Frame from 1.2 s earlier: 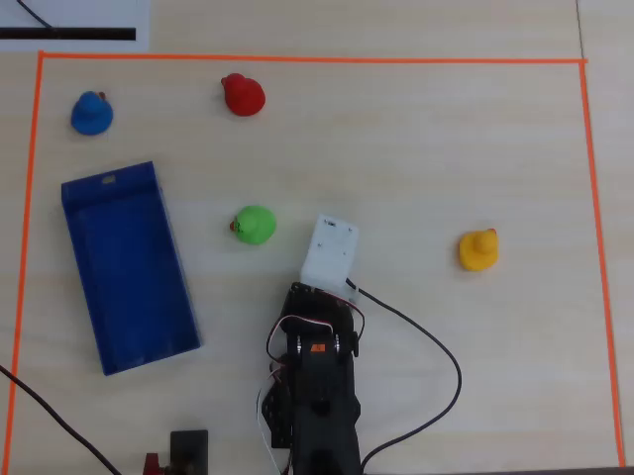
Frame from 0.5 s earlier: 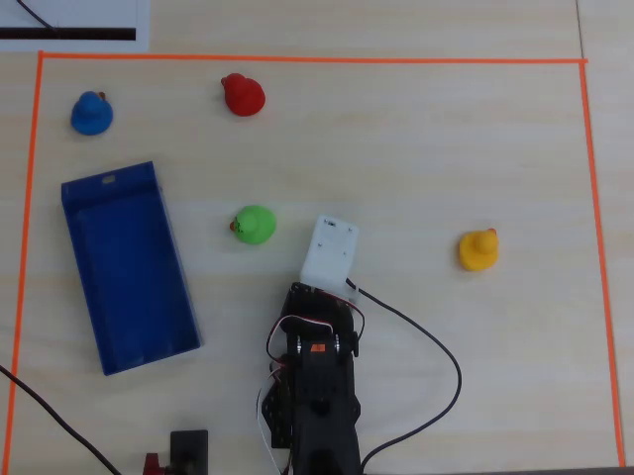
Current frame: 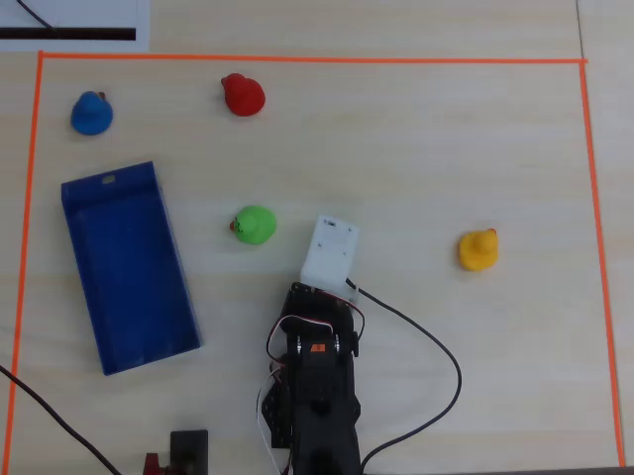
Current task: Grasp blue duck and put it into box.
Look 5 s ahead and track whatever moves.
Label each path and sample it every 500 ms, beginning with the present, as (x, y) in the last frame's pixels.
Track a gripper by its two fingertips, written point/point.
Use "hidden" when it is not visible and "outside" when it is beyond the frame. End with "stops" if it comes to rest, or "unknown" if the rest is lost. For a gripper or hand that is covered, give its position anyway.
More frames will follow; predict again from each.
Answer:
gripper: (313, 292)/(309, 290) (313, 292)/(309, 290) (313, 292)/(309, 290) (317, 288)/(315, 287) (280, 205)/(234, 192) (145, 138)/(92, 134) (106, 128)/(56, 132) (121, 121)/(74, 133) (109, 113)/(65, 130) (93, 95)/(50, 113) (92, 90)/(51, 109)

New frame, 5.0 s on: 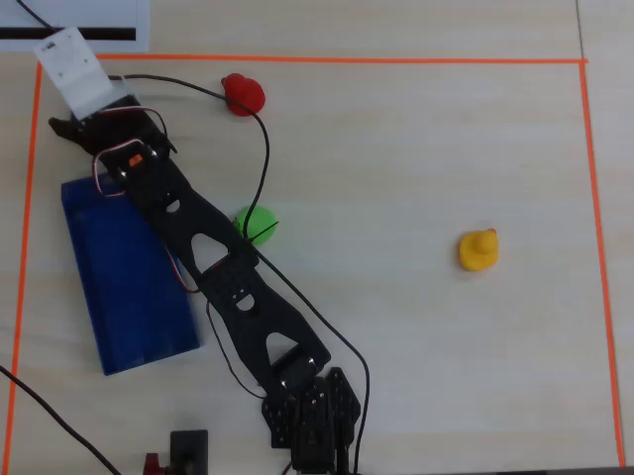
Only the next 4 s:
blue rubber duck: hidden hidden (95, 109) (94, 125) (85, 158) hidden (133, 280) stops
gripper: (92, 90)/(51, 109) (104, 86)/(65, 104) (107, 91)/(93, 96) (102, 88)/(95, 88) (108, 224)/(100, 224) (152, 247)/(105, 243) (261, 186)/(255, 185) (301, 267)/(301, 267) (306, 292)/(294, 289)

